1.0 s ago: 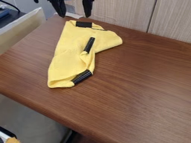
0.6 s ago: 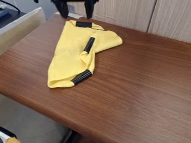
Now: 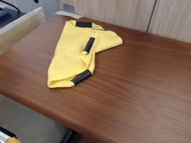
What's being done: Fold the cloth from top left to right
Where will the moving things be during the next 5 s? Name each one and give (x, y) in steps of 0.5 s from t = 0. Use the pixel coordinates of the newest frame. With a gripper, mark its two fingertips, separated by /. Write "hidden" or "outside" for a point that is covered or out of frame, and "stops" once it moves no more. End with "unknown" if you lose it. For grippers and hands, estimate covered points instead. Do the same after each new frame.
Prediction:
yellow cloth with black tape: (78, 52) (78, 52) (78, 52) (78, 51) (78, 51) (78, 50) (80, 45) (79, 48) (71, 61) (62, 73) (61, 73)
black robot gripper: outside (71, 9)/(88, 11) (70, 20)/(85, 23) (69, 24)/(82, 27) (69, 24)/(76, 27) (69, 20)/(76, 22) (72, 12)/(78, 14) (74, 16)/(80, 20) (64, 40)/(71, 44) (54, 62)/(61, 67) (53, 65)/(61, 70)

